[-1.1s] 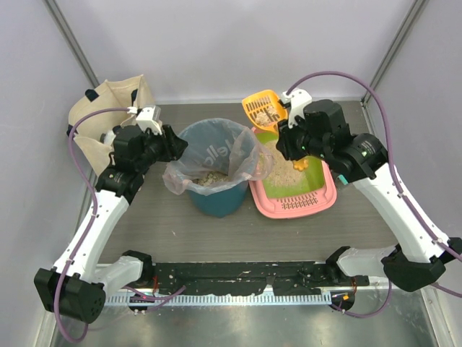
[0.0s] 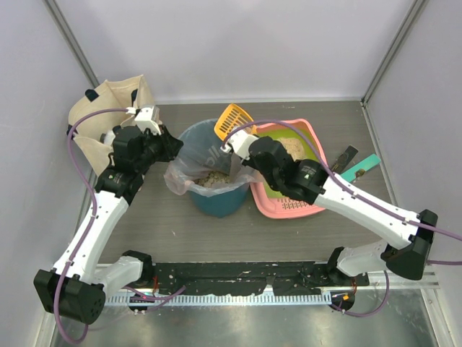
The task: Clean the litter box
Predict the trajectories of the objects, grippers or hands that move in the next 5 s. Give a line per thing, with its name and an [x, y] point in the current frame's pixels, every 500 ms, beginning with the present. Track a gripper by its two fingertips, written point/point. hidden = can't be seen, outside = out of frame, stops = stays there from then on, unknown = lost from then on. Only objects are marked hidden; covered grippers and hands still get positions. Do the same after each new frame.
yellow slotted litter scoop: [245, 134] [247, 141] [247, 144] [245, 143] [243, 141] [245, 136] [298, 104] [308, 122] [297, 151] [290, 163] [287, 163]
robot's right gripper: [262, 151]/[266, 145] [264, 149]/[267, 143] [265, 148]/[267, 143] [266, 141]/[267, 137] [259, 141]/[259, 138] [263, 138]/[264, 135] [311, 104]/[319, 101] [312, 144]/[319, 143] [292, 177]/[298, 176] [287, 178]/[293, 178] [285, 176]/[291, 175]

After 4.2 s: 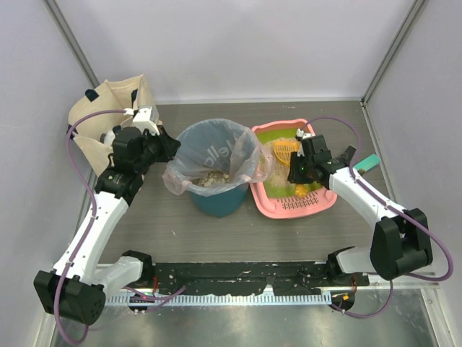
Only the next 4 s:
robot's left gripper: [178, 142]/[180, 142] [177, 142]/[179, 142] [177, 142]/[179, 142] [177, 142]/[179, 142] [176, 142]/[180, 142] [166, 141]/[188, 142] [135, 144]/[161, 138] [105, 162]/[133, 153] [102, 168]/[131, 158]
robot's right gripper: [289, 179]/[295, 179] [287, 177]/[292, 177] [287, 177]/[292, 176] [282, 177]/[293, 176] [280, 175]/[295, 173] [280, 157]/[297, 155] [300, 140]/[325, 142] [327, 141]/[356, 145] [334, 140]/[364, 144]

